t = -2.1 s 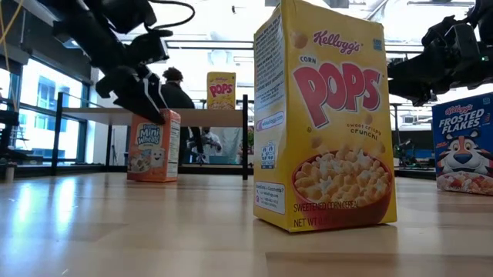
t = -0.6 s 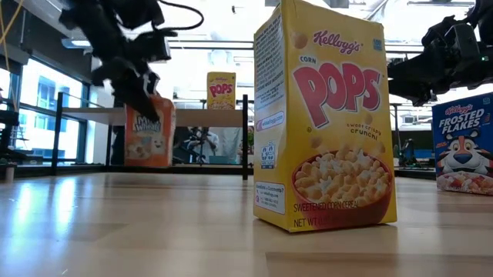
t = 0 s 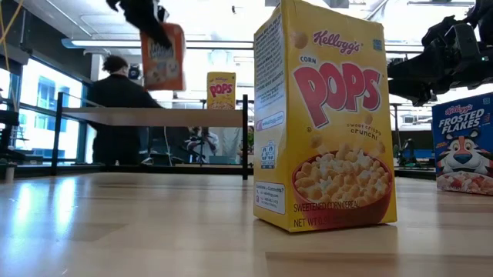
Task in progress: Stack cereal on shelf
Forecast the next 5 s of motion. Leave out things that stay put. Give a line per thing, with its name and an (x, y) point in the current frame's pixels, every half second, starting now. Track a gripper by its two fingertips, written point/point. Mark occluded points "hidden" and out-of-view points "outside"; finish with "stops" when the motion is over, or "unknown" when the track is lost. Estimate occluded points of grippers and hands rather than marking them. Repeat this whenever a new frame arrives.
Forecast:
orange Mini Wheats cereal box: (163, 57) (167, 66) (172, 75) (173, 83) (172, 89) stops
robot's left gripper: (174, 47)/(170, 46) (175, 41)/(173, 42) (179, 66)/(177, 68) (178, 76)/(176, 76) (178, 84)/(176, 83) (180, 87)/(177, 87) (181, 87)/(177, 87) (180, 85)/(177, 84) (175, 71)/(173, 72) (168, 46)/(169, 45) (180, 31)/(180, 24)

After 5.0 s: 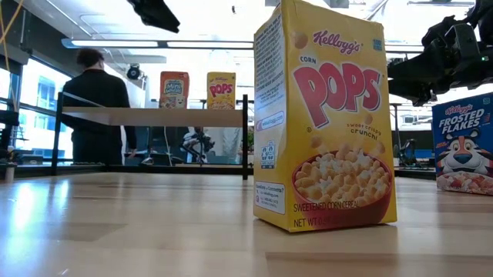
robot's left gripper: (180, 31)/(180, 24) (192, 19)/(189, 6) (220, 16)/(214, 0) (223, 29)/(210, 10) (223, 24)/outside (227, 24)/(217, 3) (228, 27)/(220, 9) (212, 25)/(204, 13) (186, 14)/(177, 2) stops
robot's right gripper: (381, 75)/(375, 88) (381, 75)/(375, 88) (381, 75)/(375, 88) (381, 75)/(375, 88) (381, 67)/(374, 80) (378, 56)/(373, 70) (384, 12)/(378, 34) (374, 2)/(373, 27) outside/(362, 15) (374, 16)/(384, 39) (425, 46)/(439, 58)

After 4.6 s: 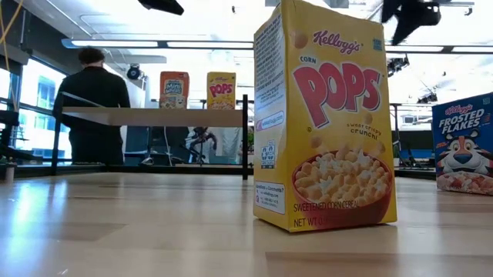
blue Frosted Flakes cereal box: (469, 143) (469, 143) (469, 143) (469, 143) (469, 143) (469, 143) (469, 143) (469, 143) (470, 143) (465, 136) (449, 109)
robot's left gripper: (183, 13)/(175, 1) (183, 13)/(174, 1) (183, 13)/(175, 1) (184, 11)/outside (189, 5)/outside (189, 5)/outside (189, 5)/outside (189, 5)/outside (189, 4)/outside (191, 16)/(192, 6) (192, 17)/(193, 9)
robot's right gripper: (383, 27)/(394, 47) (432, 45)/(447, 56) (458, 51)/(481, 55) (457, 65)/(474, 65) (447, 55)/(461, 60) (459, 82)/(480, 89) (465, 104)/(486, 105) (468, 117)/(489, 114) (472, 117)/(486, 115) (471, 116)/(485, 115) (455, 82)/(468, 84)

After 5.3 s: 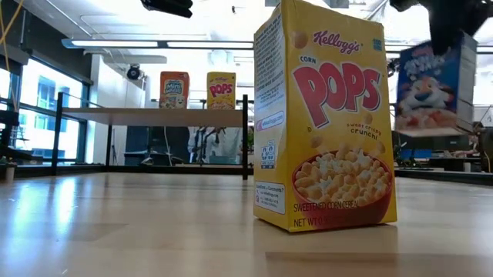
blue Frosted Flakes cereal box: (435, 85) (399, 55) (363, 24) (328, 10) (294, 7) (275, 18) (257, 35) (243, 42) (234, 42) (222, 44) (217, 44)
robot's left gripper: (192, 15)/(192, 7) (192, 15)/(192, 6) outside outside outside outside outside (218, 15)/outside (221, 17)/outside (221, 11)/outside (222, 12)/outside
robot's right gripper: (437, 56)/(448, 62) (398, 22)/(406, 33) (359, 12)/(365, 28) outside/(326, 3) outside outside/(289, 7) outside/(268, 14) (252, 12)/(254, 32) (247, 6)/(249, 27) (237, 13)/(240, 34) (228, 9)/(232, 31)

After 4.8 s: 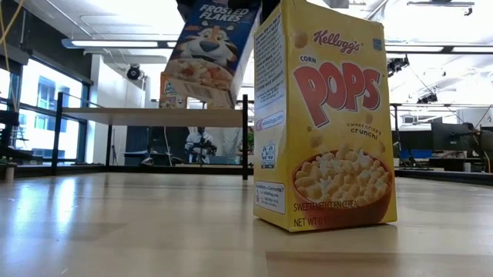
blue Frosted Flakes cereal box: (213, 45) (222, 42) (233, 32) (234, 30) (232, 29) (230, 29) (230, 27) (229, 29) (212, 34) (188, 35) (163, 36)
robot's left gripper: (222, 11)/outside (218, 15)/outside (219, 18)/outside (218, 18)/outside (217, 13)/outside (217, 13)/outside (216, 13)/outside (215, 14)/outside (202, 19)/(195, 2) (173, 21)/(167, 8) (152, 16)/(148, 6)
robot's right gripper: (231, 10)/(234, 32) (225, 4)/(229, 26) outside/(226, 14) outside/(223, 11) outside/(222, 10) outside/(221, 9) outside/(220, 6) outside/(220, 8) outside/(224, 5) outside outside

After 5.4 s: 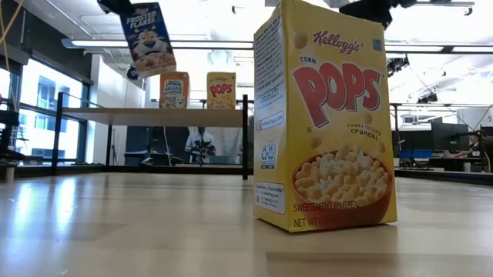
blue Frosted Flakes cereal box: (148, 40) (137, 48) (133, 55) (128, 61) (125, 67) (129, 76) (132, 85) (129, 86) (131, 89) stops
robot's left gripper: (136, 23)/(133, 16) (127, 31)/(125, 26) (126, 35)/(124, 32) (119, 42)/(118, 41) (115, 47)/(114, 48) (127, 56)/(125, 58) (129, 64)/(126, 66) (125, 65)/(123, 67) (128, 70)/(126, 71) stops
robot's right gripper: outside/(339, 11) (384, 18)/(368, 40) (396, 46)/(379, 66) (398, 56)/(381, 75) (399, 61)/(382, 80) stops

